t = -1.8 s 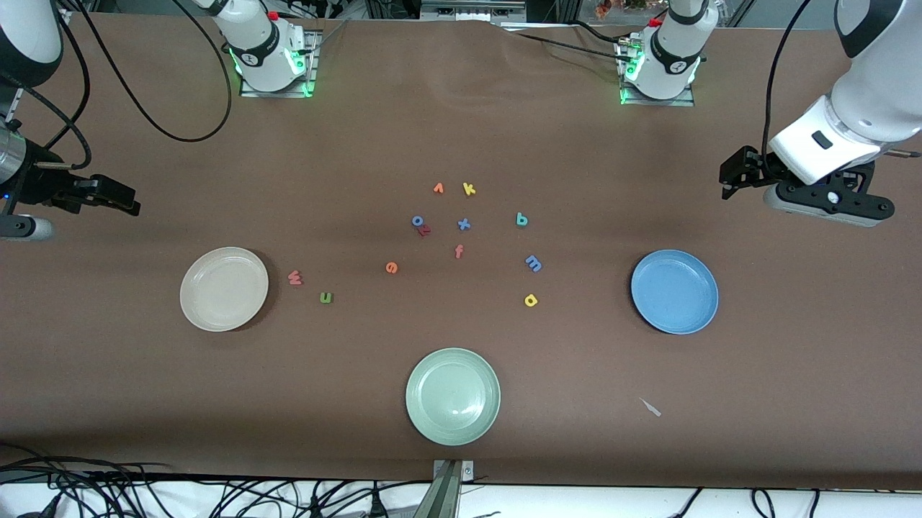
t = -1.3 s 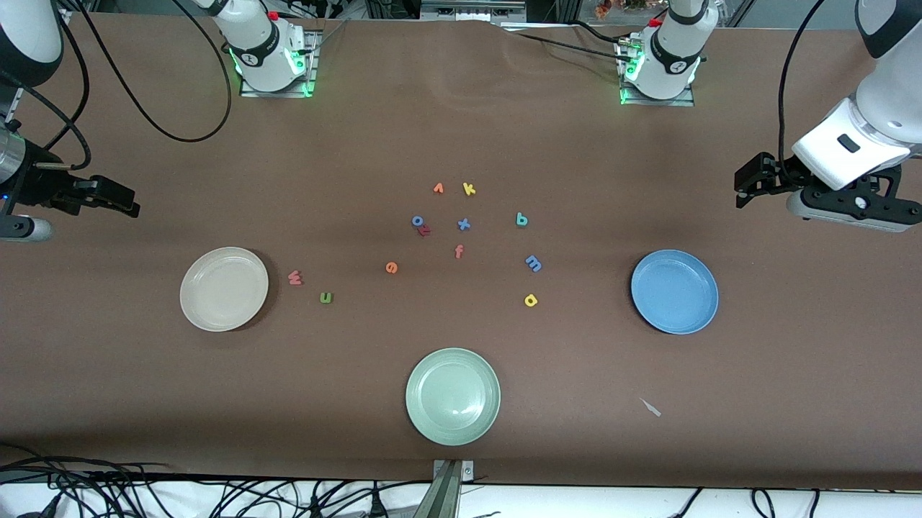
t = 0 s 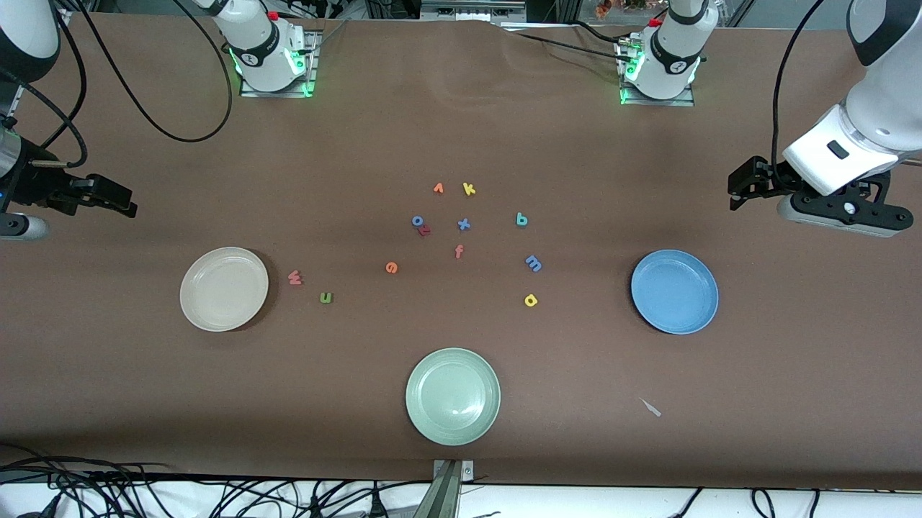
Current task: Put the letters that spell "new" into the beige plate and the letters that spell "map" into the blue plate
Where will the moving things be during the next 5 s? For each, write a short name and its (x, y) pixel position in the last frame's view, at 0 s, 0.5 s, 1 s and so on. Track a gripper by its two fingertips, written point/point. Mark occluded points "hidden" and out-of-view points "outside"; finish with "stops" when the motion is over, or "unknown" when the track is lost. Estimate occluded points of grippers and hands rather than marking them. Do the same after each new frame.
robot's left gripper: (734, 204)/(794, 216) (731, 204)/(791, 216) (725, 206)/(784, 218) (724, 207)/(783, 219) (721, 209)/(779, 221) (713, 209)/(771, 222) (713, 209)/(770, 222) (705, 210)/(761, 224) stops

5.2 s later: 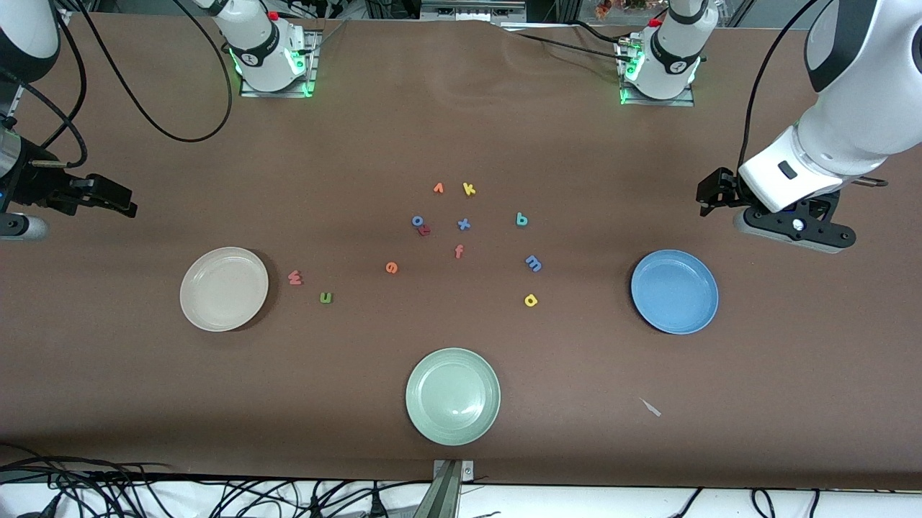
robot's right gripper: (78, 210)/(132, 212) (78, 210)/(132, 212) (78, 210)/(132, 212) (78, 210)/(132, 212) (78, 210)/(132, 212) (78, 210)/(132, 212) (78, 210)/(132, 212) (84, 211)/(137, 213) (126, 215)/(178, 213) (175, 240)/(225, 240) (211, 263)/(257, 267)

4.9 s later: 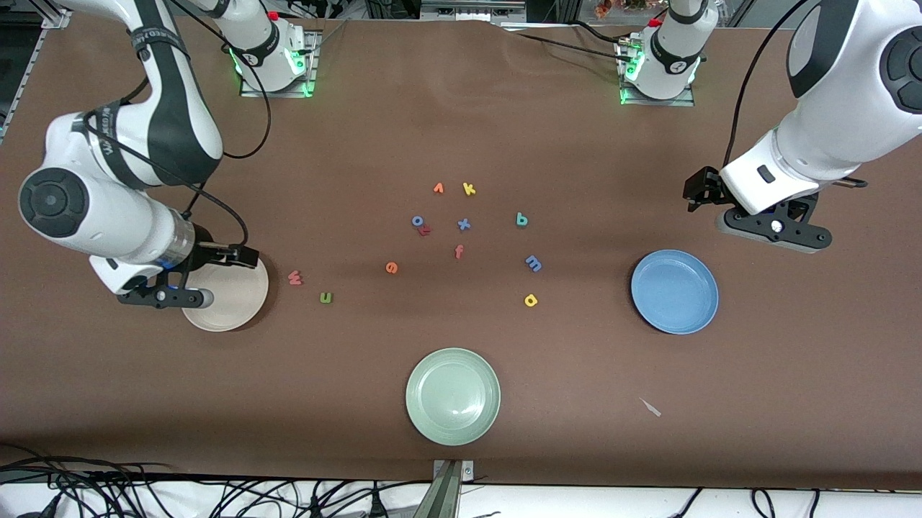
robot's left gripper: (692, 206)/(748, 219) (683, 209)/(738, 220) (669, 220)/(720, 231) (605, 235)/(653, 243) (554, 252)/(597, 248) (524, 258)/(559, 246) (517, 255)/(540, 245) (520, 261)/(539, 252) (525, 262)/(534, 258) (570, 265)/(580, 261) (652, 274)/(663, 273)
robot's right gripper: (205, 261)/(252, 264) (237, 275)/(278, 283) (257, 268)/(291, 283) (269, 263)/(296, 285) (280, 271)/(305, 292) (282, 272)/(306, 292) (285, 273)/(307, 291) (289, 276)/(305, 289) (292, 279)/(304, 288) (276, 271)/(288, 279) (229, 273)/(244, 279)

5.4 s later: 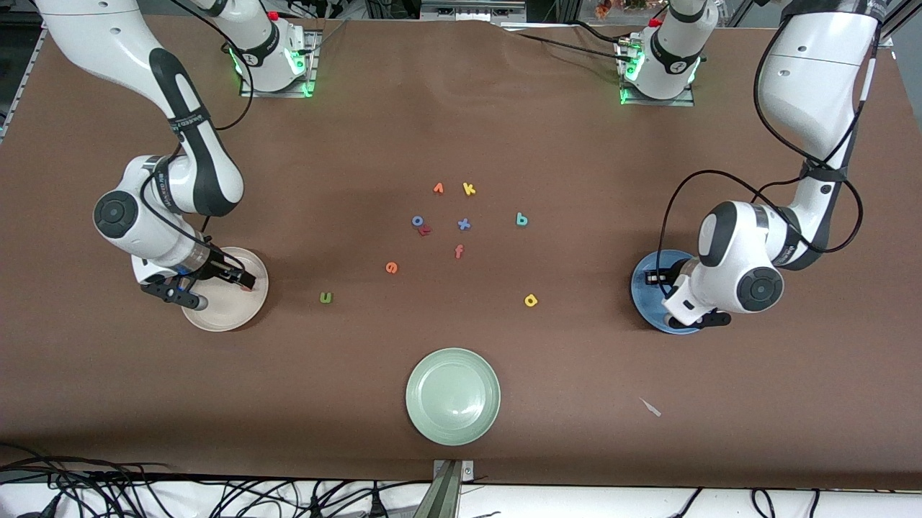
green letter n: (326, 298) (326, 298) (326, 298) (326, 298) hidden hidden hidden hidden (205, 282) stops
robot's left gripper: (648, 274)/(667, 273) (613, 275)/(653, 277) (600, 278)/(641, 282) (611, 290)/(655, 295) (596, 285)/(638, 289) (540, 284)/(579, 281) (515, 288)/(552, 288) (512, 294)/(546, 301) (524, 299)/(540, 305) (525, 303)/(536, 307) (561, 313)/(574, 316)
robot's right gripper: (224, 275)/(250, 285) (268, 283)/(299, 290) (300, 294)/(331, 298) (311, 296)/(339, 299) (317, 299)/(333, 301) (313, 301)/(323, 301) (218, 288)/(230, 287) (216, 281)/(244, 280) (304, 278)/(331, 284) (360, 280)/(386, 289) (377, 273)/(402, 284)

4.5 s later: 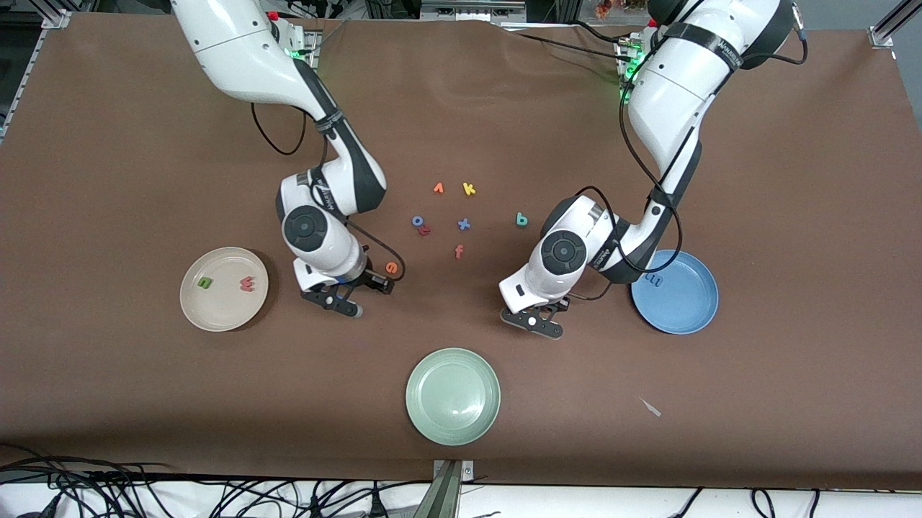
orange letter e: (390, 268) hidden hidden hidden hidden hidden hidden (207, 295) (206, 299) stops
robot's left gripper: (525, 302)/(536, 306) (557, 313)/(570, 317) (623, 303)/(636, 308) (672, 305)/(684, 310) (658, 306)/(689, 318) (648, 294)/(693, 313) (537, 247)/(577, 253) (506, 218)/(543, 222) (504, 215)/(535, 219) (513, 214)/(528, 217) (520, 218)/(523, 219)
robot's right gripper: (357, 280)/(382, 289) (376, 274)/(401, 284) (380, 267)/(404, 278) (383, 266)/(401, 275) (388, 267)/(399, 272) (336, 269)/(347, 272) (216, 272)/(229, 272) (202, 276)/(230, 277) (196, 280)/(235, 281) (162, 247)/(211, 248) (112, 195)/(168, 193)

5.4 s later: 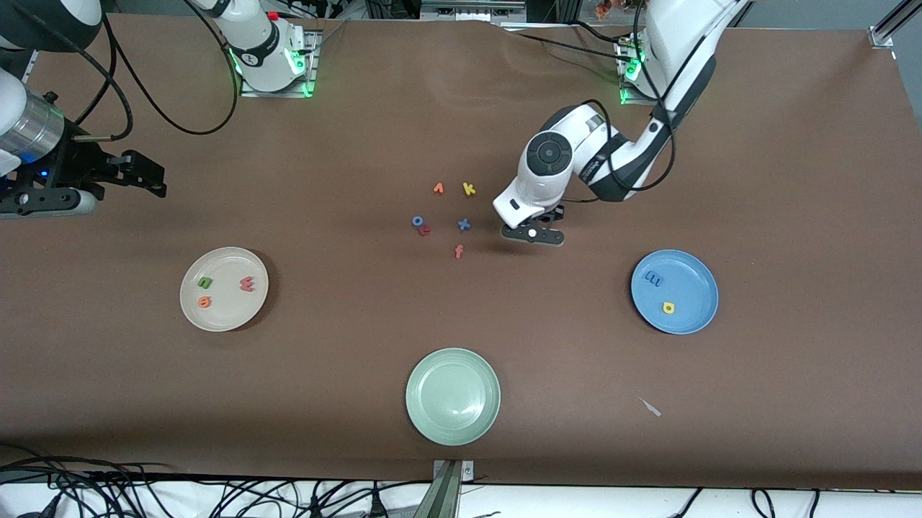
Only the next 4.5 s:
robot's left gripper: (528, 220)/(532, 220) (631, 257)/(635, 258) (681, 277)/(690, 280) (666, 272)/(707, 286) (677, 248)/(730, 262) (724, 221)/(783, 228) (723, 215)/(780, 221) (729, 205)/(785, 209) stops

